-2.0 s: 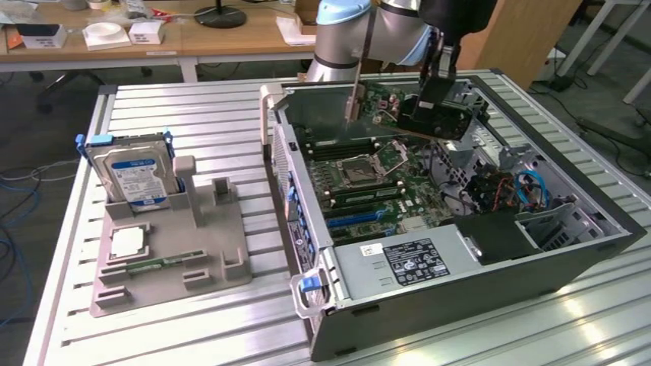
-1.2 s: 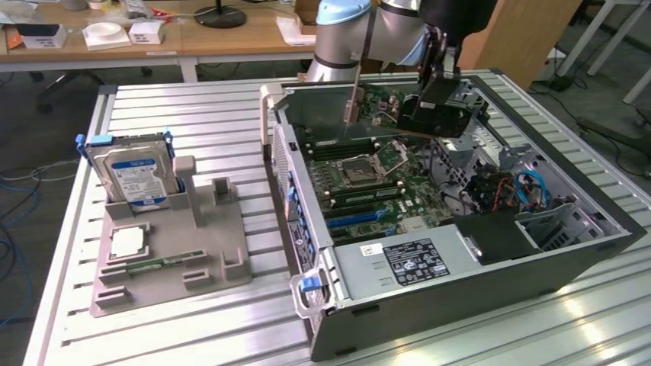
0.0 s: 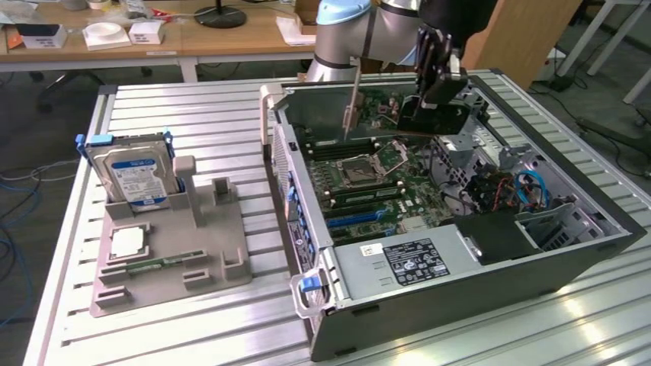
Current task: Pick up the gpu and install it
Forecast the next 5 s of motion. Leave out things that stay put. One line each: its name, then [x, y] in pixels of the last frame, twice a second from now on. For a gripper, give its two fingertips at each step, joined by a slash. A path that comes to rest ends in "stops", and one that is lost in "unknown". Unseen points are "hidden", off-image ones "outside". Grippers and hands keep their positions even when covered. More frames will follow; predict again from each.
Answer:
green graphics card: [407, 111] [406, 112] [405, 114] [404, 117] [402, 120] [401, 123] [400, 126] [399, 127] [399, 128] stops
gripper: [418, 113]/[420, 120] [417, 113]/[420, 121] [415, 115]/[419, 123] [414, 116]/[419, 124] [412, 120]/[417, 128] [411, 123]/[416, 131] [410, 124]/[415, 131] [410, 124]/[415, 132] [409, 126]/[414, 133] stops

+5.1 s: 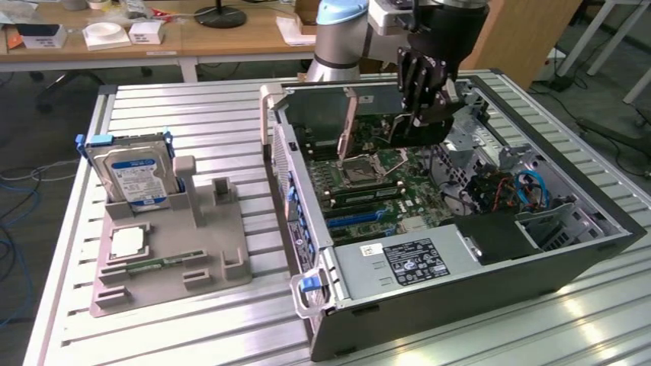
green graphics card: [396, 132] [389, 140] [385, 147] [383, 150] [380, 153] [379, 155] [377, 158] [375, 161] [373, 163] [371, 167] [369, 170]
gripper: [406, 129]/[411, 137] [396, 139]/[401, 147] [394, 142]/[398, 150] [392, 145]/[397, 152] [390, 147]/[395, 155] [387, 150]/[392, 158] [386, 152]/[391, 160] [384, 155]/[389, 163] [382, 159]/[387, 167] [379, 163]/[384, 171] [376, 166]/[380, 174]

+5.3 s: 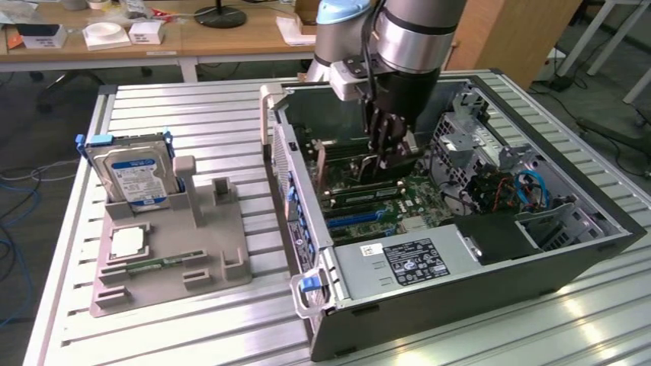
green graphics card: [368, 172] [367, 174] [365, 177] [364, 179] [363, 182] [362, 183] [361, 185] [361, 187] [360, 189] stops
gripper: [374, 167]/[379, 175] [373, 171]/[378, 179] [372, 174]/[377, 182] [370, 175]/[375, 183] [370, 177]/[374, 185] [369, 179]/[374, 187] [368, 181]/[373, 189] [368, 183]/[372, 191] [367, 185]/[371, 193] stops

